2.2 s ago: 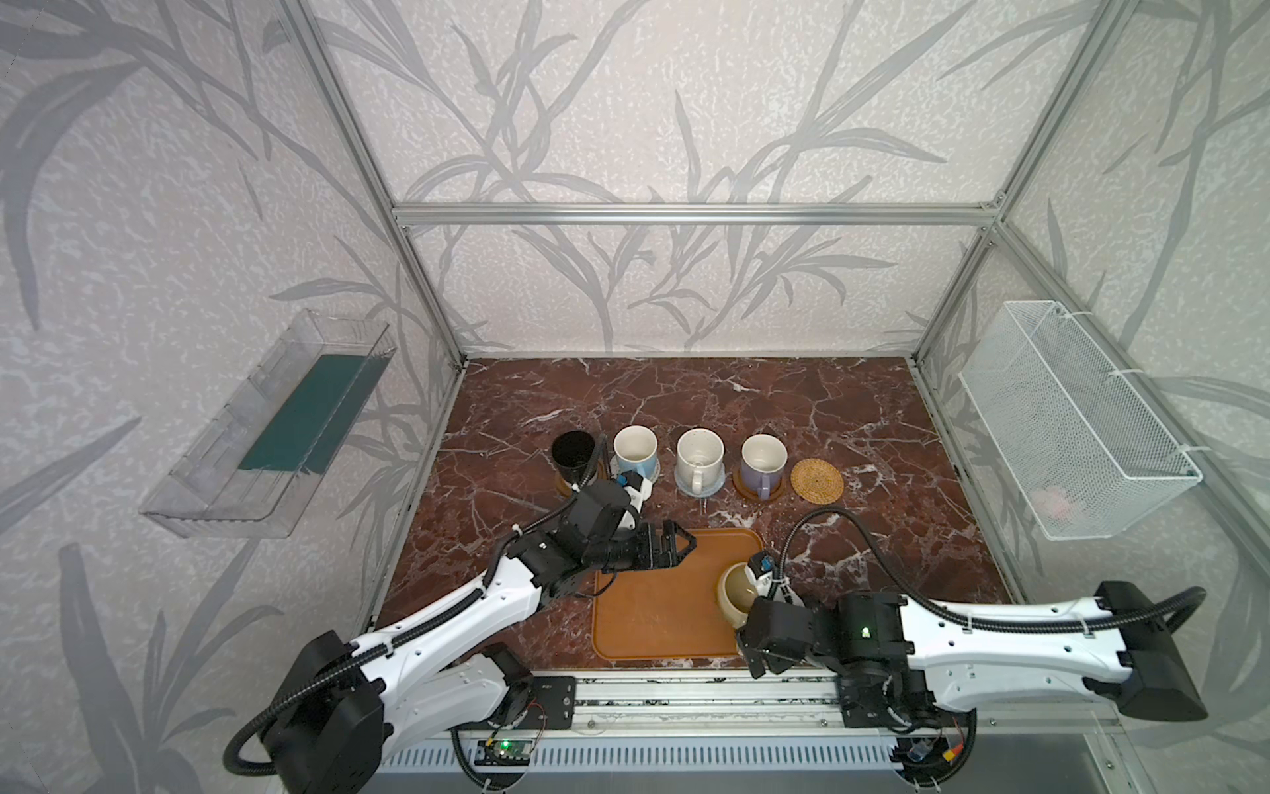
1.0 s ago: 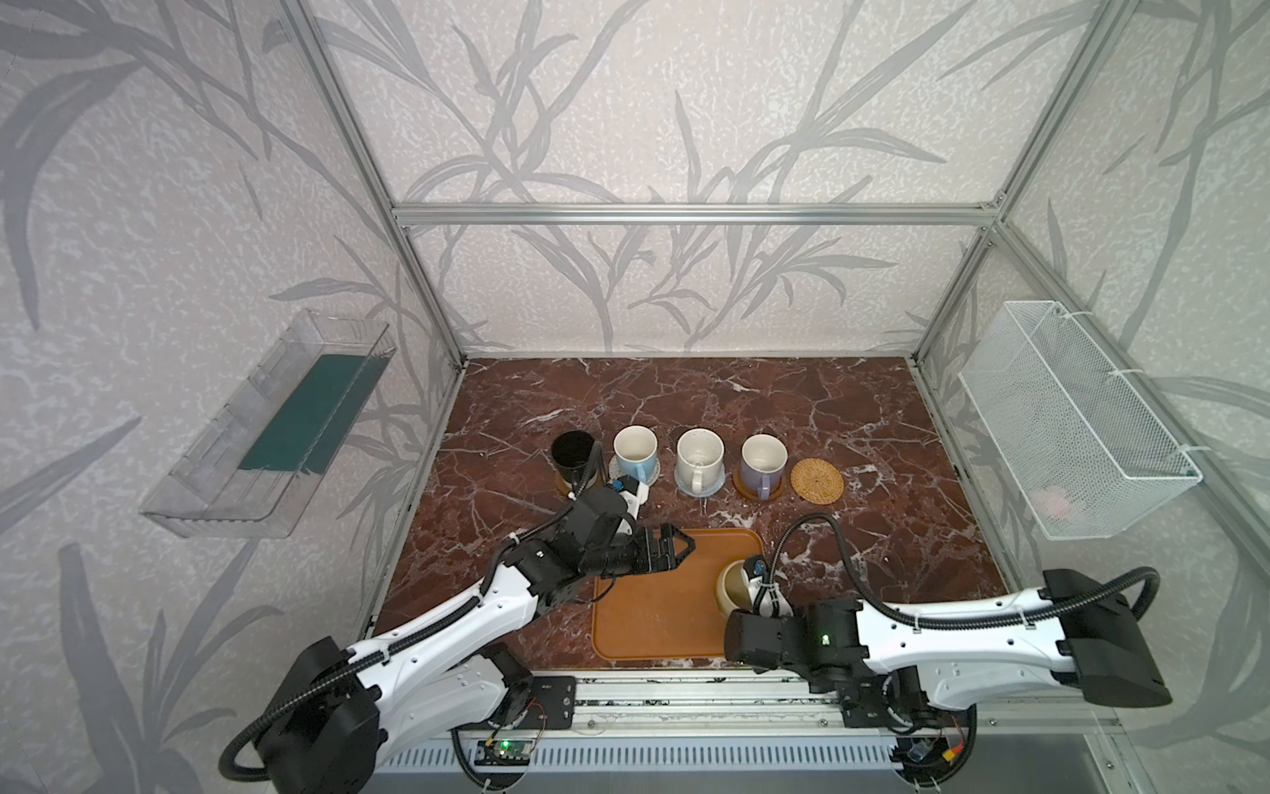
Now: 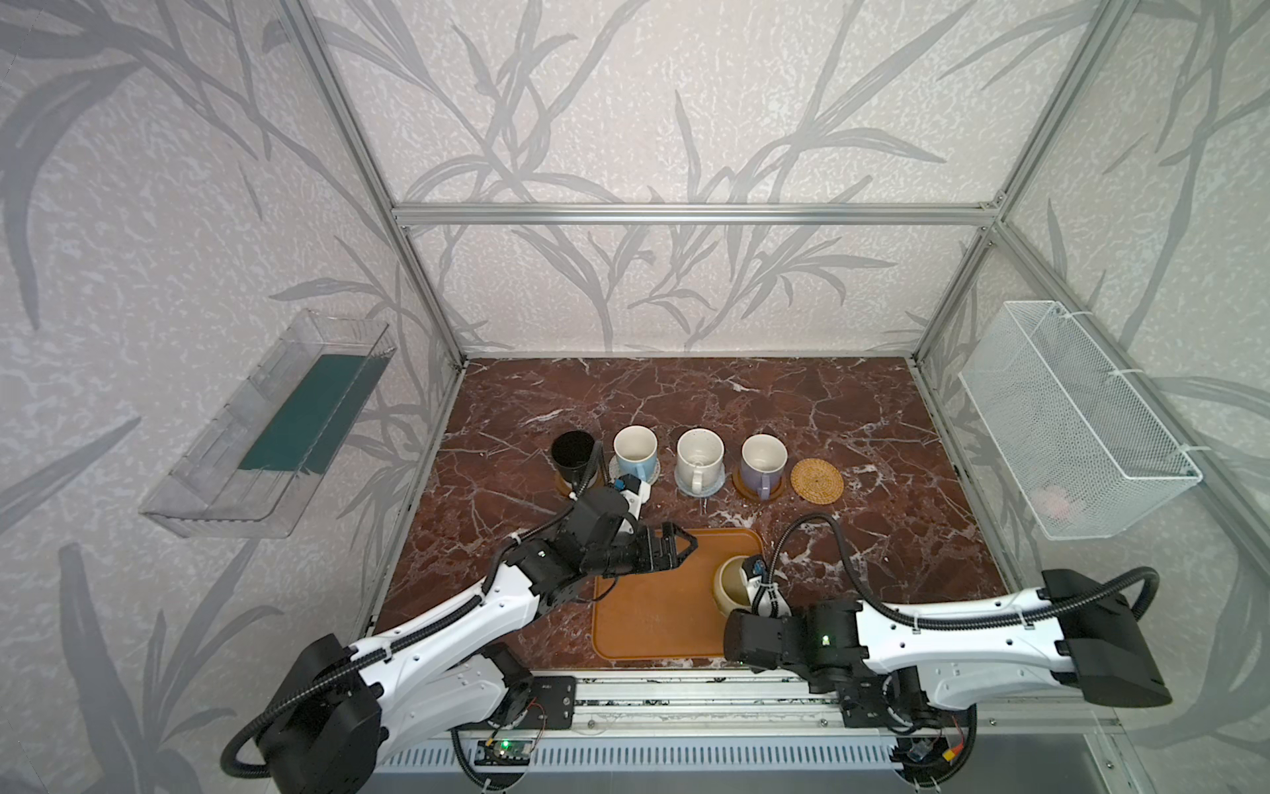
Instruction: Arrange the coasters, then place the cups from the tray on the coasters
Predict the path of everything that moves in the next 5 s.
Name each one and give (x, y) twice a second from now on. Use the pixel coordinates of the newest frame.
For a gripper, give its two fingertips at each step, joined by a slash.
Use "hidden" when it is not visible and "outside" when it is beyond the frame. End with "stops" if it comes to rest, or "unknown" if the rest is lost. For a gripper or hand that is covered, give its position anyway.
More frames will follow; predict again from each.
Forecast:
beige mug: (738, 586) (736, 584) (744, 576) (765, 556) (797, 532) (822, 507) (826, 489) (823, 473) stops
robot's left gripper: (657, 552)/(696, 544) (659, 550)/(697, 543) (665, 544)/(702, 536) (670, 539)/(704, 532) (685, 516)/(721, 509) (701, 489)/(740, 485) (710, 484)/(750, 480) (719, 478)/(760, 474) stops
robot's right gripper: (750, 629)/(760, 626) (750, 627)/(760, 623) (756, 619)/(766, 615) (776, 599)/(786, 595) (810, 572)/(821, 570) (834, 547)/(845, 546) (837, 520)/(847, 520) (829, 499)/(839, 500) stops

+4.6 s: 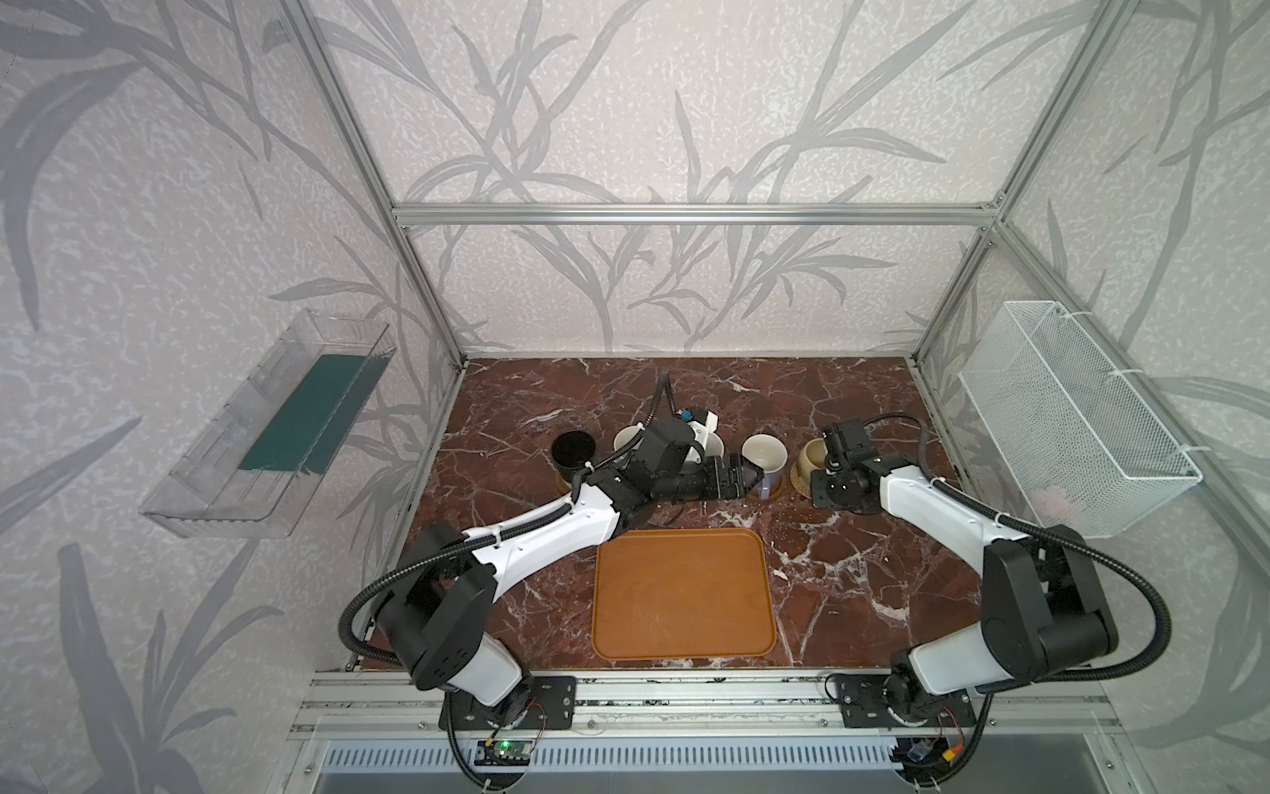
robot's left gripper: (724, 479)/(763, 475) (725, 478)/(764, 474) (723, 481)/(762, 477) (713, 479)/(753, 476) (651, 468)/(694, 468) (557, 483)/(609, 484) (515, 477)/(570, 476) (506, 472)/(560, 469) (500, 475)/(552, 469) (494, 473)/(545, 466) (492, 477)/(541, 467)
robot's right gripper: (822, 494)/(832, 495) (821, 495)/(833, 495) (814, 491)/(843, 492) (814, 483)/(867, 487) (833, 490)/(888, 496) (842, 496)/(894, 500) (831, 492)/(882, 491) (829, 483)/(879, 481) (830, 480)/(880, 478) (834, 473)/(885, 473) (826, 468)/(874, 467)

